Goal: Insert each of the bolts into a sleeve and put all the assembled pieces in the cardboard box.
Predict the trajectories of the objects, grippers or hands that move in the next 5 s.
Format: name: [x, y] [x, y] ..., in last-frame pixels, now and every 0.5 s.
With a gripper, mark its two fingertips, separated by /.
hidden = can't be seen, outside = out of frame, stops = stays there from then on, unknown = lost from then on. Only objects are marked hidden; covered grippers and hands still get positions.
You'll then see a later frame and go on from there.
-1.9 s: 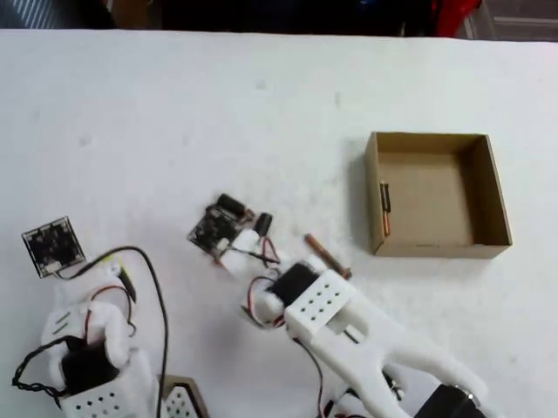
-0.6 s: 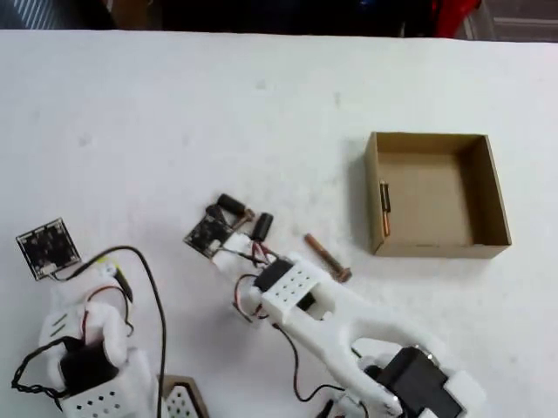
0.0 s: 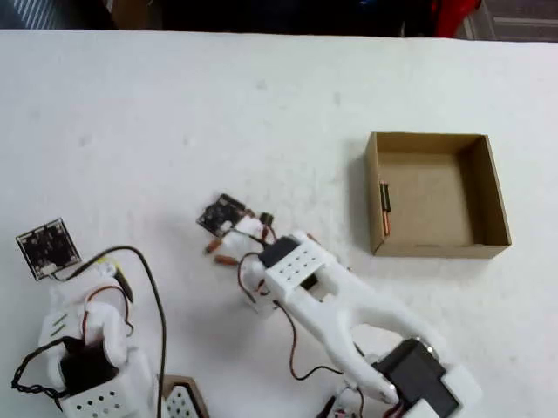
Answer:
black sleeve: hidden hidden [331, 221] [336, 222] [347, 221] [357, 219] [355, 219] [371, 212] [376, 212] stops
copper-colored bolt: hidden [267, 253] [267, 253] [267, 253] [267, 253] [267, 253] [267, 253] [267, 253] [268, 252] [273, 249] [280, 247]
left gripper: [94, 261]/[101, 259] [94, 261]/[101, 259] [112, 258]/[119, 257] [121, 249]/[128, 250] [120, 233]/[126, 235] [131, 224]/[136, 226] [181, 218]/[188, 221] [218, 240]/[222, 251] [236, 252]/[238, 272] [247, 250]/[248, 269] [255, 252]/[257, 267]
right gripper: [273, 266]/[289, 254] [284, 253]/[301, 241] [310, 231]/[329, 223] [326, 222]/[345, 215] [337, 220]/[357, 215] [346, 217]/[367, 213] [344, 217]/[365, 213] [359, 208]/[381, 206] [364, 207]/[386, 206] stops

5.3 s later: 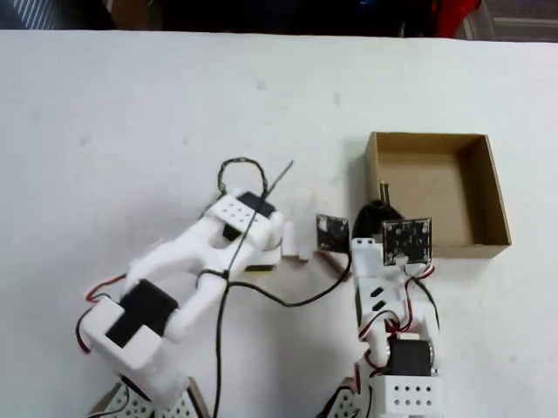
black sleeve: [376, 212] [373, 212] [371, 212] [356, 212] [310, 223] [294, 216] [279, 209] stops
copper-colored bolt: hidden hidden [251, 252] [221, 222] [190, 204] hidden hidden [212, 134] [256, 154] [269, 157] [273, 163]
left gripper: [258, 254]/[260, 267] [262, 249]/[265, 260] [266, 245]/[271, 253] [225, 220]/[231, 229] [189, 184]/[202, 185] [186, 166]/[200, 167] [184, 148]/[198, 149] [204, 136]/[221, 139] [248, 155]/[268, 160] [261, 156]/[282, 161] [264, 161]/[285, 167]
right gripper: [364, 207]/[386, 206] [361, 208]/[384, 206] [358, 209]/[381, 206] [344, 210]/[366, 206] [298, 220]/[317, 211] [282, 214]/[302, 203] [266, 207]/[286, 196] stops

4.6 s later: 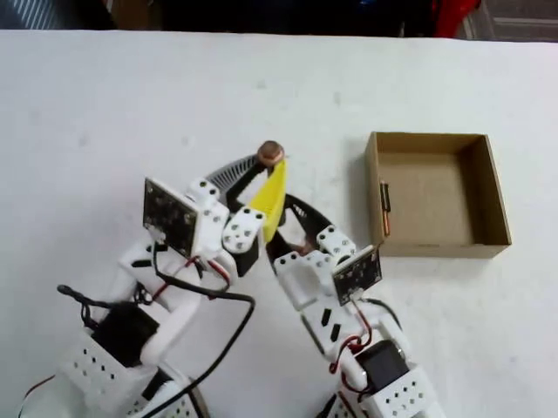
black sleeve: [276, 208] [276, 208] [275, 209] [274, 210] [274, 213] [274, 216] [302, 206] [351, 206] [387, 188] hidden hidden
copper-colored bolt: [270, 157] [274, 164] [275, 178] [275, 192] [275, 203] [275, 208] [303, 199] [352, 204] [389, 190] [409, 185] [404, 196]
left gripper: [262, 156]/[283, 160] [265, 162]/[285, 168] [267, 172]/[289, 181] [268, 179]/[294, 191] [249, 170]/[281, 185] [175, 154]/[187, 160] [146, 172]/[151, 174] [148, 202]/[153, 204] [151, 231]/[157, 232] [154, 253]/[161, 253] [157, 261]/[164, 261]
right gripper: [262, 206]/[283, 194] [262, 206]/[283, 194] [262, 206]/[284, 195] [262, 206]/[284, 196] [262, 207]/[284, 197] [262, 209]/[285, 199] [292, 198]/[315, 190] [338, 195]/[363, 188] [376, 181]/[399, 177] [400, 176]/[420, 176] [396, 185]/[415, 186]

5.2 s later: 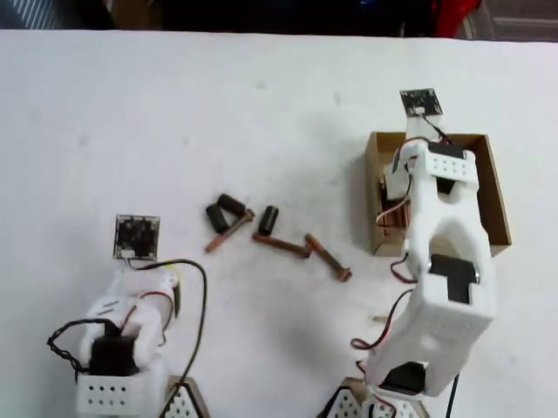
black sleeve: [268, 220] [268, 220] [268, 220] [268, 220] [268, 220] [266, 221] [266, 221] [274, 218] [294, 211] [300, 212] [300, 213]
left gripper: [158, 261]/[165, 261] [158, 261]/[165, 261] [160, 263]/[167, 263] [142, 271]/[149, 271] [136, 272]/[143, 272] stops
right gripper: [389, 190]/[407, 190] [385, 190]/[413, 189] [365, 172]/[391, 167] [288, 192]/[312, 185] [266, 204]/[289, 199] [256, 213]/[279, 209] [257, 216]/[277, 214] [265, 215]/[284, 214] [285, 209]/[304, 205] [290, 211]/[309, 205] [290, 213]/[309, 207]

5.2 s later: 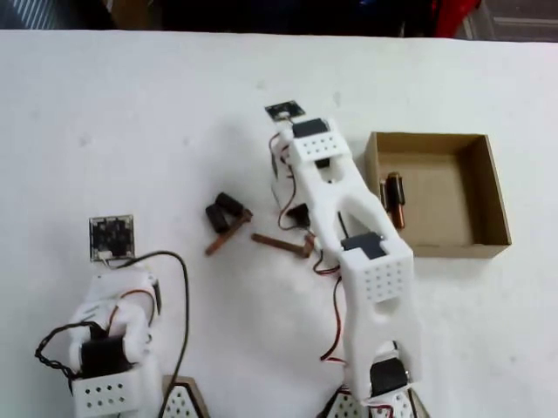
black sleeve: [301, 213] [309, 179] hidden hidden [340, 203] [339, 212] [341, 227] [351, 231] [350, 228] stops
left gripper: [136, 272]/[143, 272] [136, 272]/[143, 272] [136, 272]/[143, 272] [133, 270]/[140, 271] [129, 263]/[136, 265] [127, 258]/[134, 259] [129, 243]/[136, 245] [129, 232]/[135, 234] [164, 226]/[172, 232] [206, 221]/[214, 231] [223, 217]/[233, 230]
right gripper: [290, 213]/[310, 207] [299, 178]/[319, 174] [317, 148]/[338, 143] [336, 163]/[358, 157] [332, 193]/[356, 187] [326, 209]/[350, 204] [327, 222]/[351, 217] [338, 225]/[361, 221] [338, 220]/[361, 216] stops

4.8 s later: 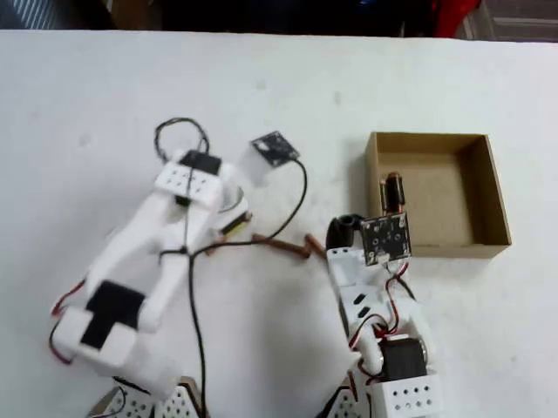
black sleeve: [346, 229] [346, 229] [346, 229] [346, 229] [346, 229] [346, 229] [346, 230] [346, 231] [323, 231] [287, 230] [265, 225]
copper-colored bolt: [228, 233] [228, 233] [228, 233] [228, 233] [228, 233] [229, 230] [226, 225] [211, 217] [190, 231] [172, 255] hidden
left gripper: [221, 219]/[230, 233] [227, 213]/[238, 225] [229, 214]/[241, 225] [230, 215]/[243, 227] [231, 216]/[244, 228] [236, 216]/[245, 226] [233, 214]/[241, 224] [219, 204]/[227, 214] [197, 214]/[206, 223] [179, 228]/[190, 236] [183, 192]/[198, 197]
right gripper: [334, 219]/[357, 216] [334, 219]/[357, 216] [334, 219]/[357, 216] [334, 219]/[357, 216] [334, 219]/[357, 216] [334, 219]/[357, 216] [334, 221]/[357, 218] [334, 222]/[357, 219] [311, 223]/[332, 217] [275, 224]/[294, 213] [251, 220]/[270, 207]

